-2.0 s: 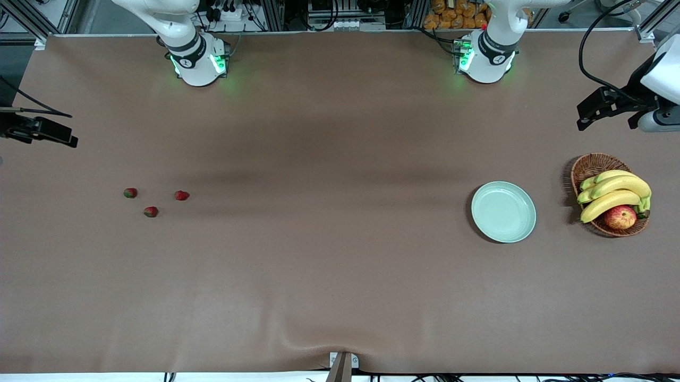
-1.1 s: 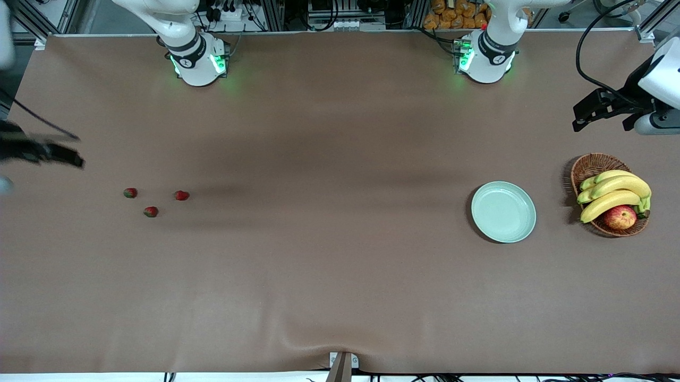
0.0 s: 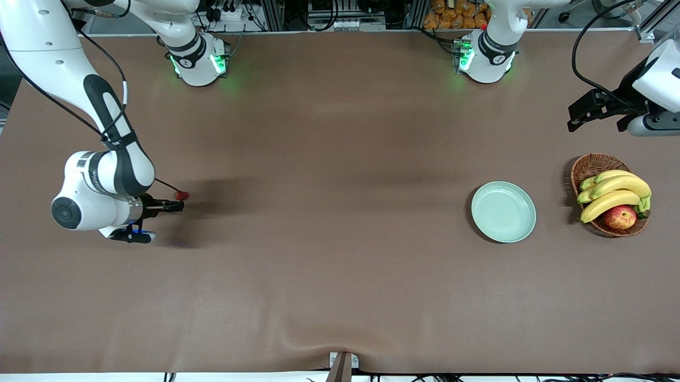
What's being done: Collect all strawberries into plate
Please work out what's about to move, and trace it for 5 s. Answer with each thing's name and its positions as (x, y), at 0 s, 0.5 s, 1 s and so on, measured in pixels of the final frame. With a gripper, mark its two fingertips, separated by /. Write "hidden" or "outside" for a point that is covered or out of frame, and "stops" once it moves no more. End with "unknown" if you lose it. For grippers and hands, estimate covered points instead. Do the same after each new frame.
red strawberry: (182, 195) (182, 195) (194, 195) (257, 194) (305, 193) hidden hidden (388, 190) (388, 190) hidden hidden
robot's left gripper: (571, 129)/(616, 128) (570, 129)/(615, 128) (563, 129)/(609, 129) (560, 132)/(605, 133) (566, 138)/(612, 137) (558, 158)/(600, 156) (493, 188)/(527, 189) (434, 195)/(463, 187) (402, 197)/(424, 179) (388, 202)/(403, 182) (386, 200)/(394, 188)
robot's right gripper: (156, 202)/(182, 204) (167, 197)/(189, 198) (176, 197)/(184, 198) (204, 212)/(212, 213) (320, 189)/(328, 191) (375, 178)/(383, 181) (377, 189)/(389, 194) (328, 210)/(347, 225) (218, 233)/(242, 246) (138, 238)/(164, 243) (128, 228)/(155, 232)

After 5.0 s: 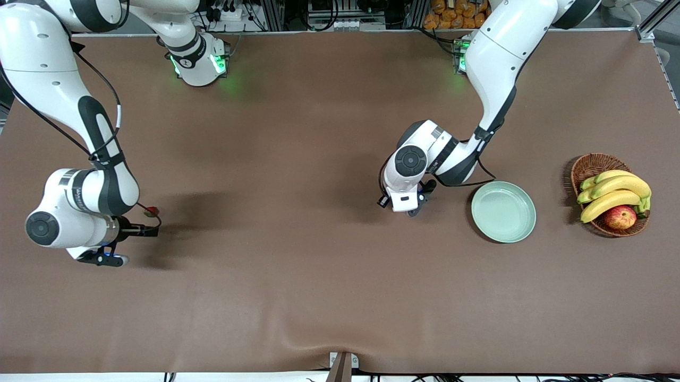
red strawberry: (151, 211) (165, 216) (178, 221) (192, 226) (299, 214) (368, 201) (386, 198) (386, 198) hidden hidden hidden
robot's left gripper: (385, 200)/(394, 187) (394, 203)/(399, 196) (439, 208)/(447, 202) (492, 214)/(501, 209) (492, 220)/(514, 211) (448, 213)/(475, 201) (428, 209)/(455, 197) (402, 210)/(427, 196) (378, 210)/(400, 193) (377, 208)/(395, 193) (381, 204)/(390, 196)
robot's right gripper: (128, 227)/(155, 230) (131, 216)/(157, 218) (142, 213)/(152, 213) (189, 228)/(197, 229) (293, 216)/(300, 218) (369, 197)/(376, 200) (374, 196)/(390, 203) (308, 222)/(323, 240) (180, 214)/(204, 224) (118, 201)/(148, 205) (118, 195)/(146, 197)

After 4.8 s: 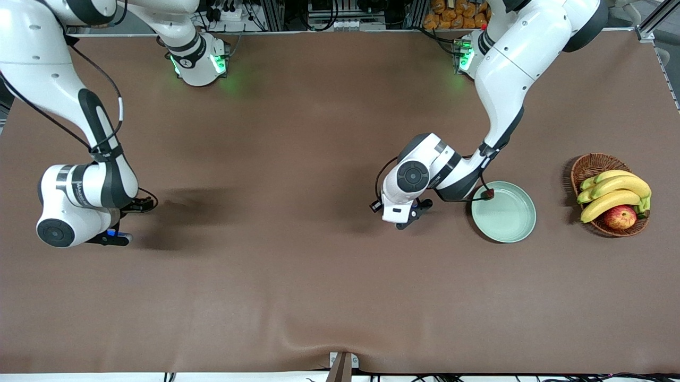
red strawberry: hidden (131, 193) hidden hidden hidden hidden hidden (386, 218) (387, 220) hidden hidden
robot's left gripper: (378, 205)/(392, 194) (388, 207)/(395, 201) (444, 213)/(454, 209) (489, 215)/(499, 212) (502, 217)/(514, 214) (493, 218)/(522, 211) (455, 206)/(482, 196) (416, 206)/(441, 192) (385, 215)/(407, 199) (376, 230)/(394, 212) (378, 228)/(390, 217)
robot's right gripper: (118, 196)/(148, 199) (116, 193)/(144, 195) (118, 190)/(140, 190) (126, 190)/(134, 189) (189, 219)/(197, 220) (317, 205)/(323, 208) (377, 194)/(383, 198) (369, 198)/(384, 212) (300, 221)/(315, 240) (258, 223)/(277, 241) (258, 223)/(277, 241)

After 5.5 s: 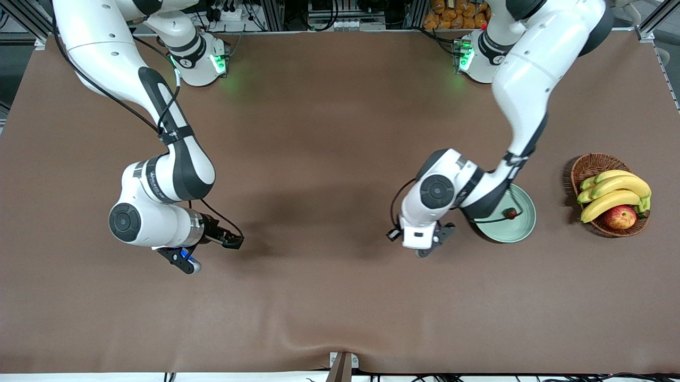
robot's left gripper: (396, 233)/(404, 227) (453, 220)/(463, 215) (494, 215)/(504, 212) (489, 219)/(515, 212) (500, 202)/(533, 191) (526, 182)/(565, 172) (549, 151)/(592, 139) (572, 138)/(618, 129) (583, 133)/(629, 124) (583, 123)/(626, 117) (577, 122)/(622, 119)
robot's right gripper: (218, 224)/(241, 239) (215, 225)/(239, 239) (215, 225)/(239, 239) (198, 232)/(226, 239) (186, 217)/(217, 220) (179, 215)/(211, 218) (161, 198)/(195, 201) (96, 170)/(134, 171) (49, 158)/(89, 163) (47, 152)/(87, 156) (40, 138)/(81, 142)

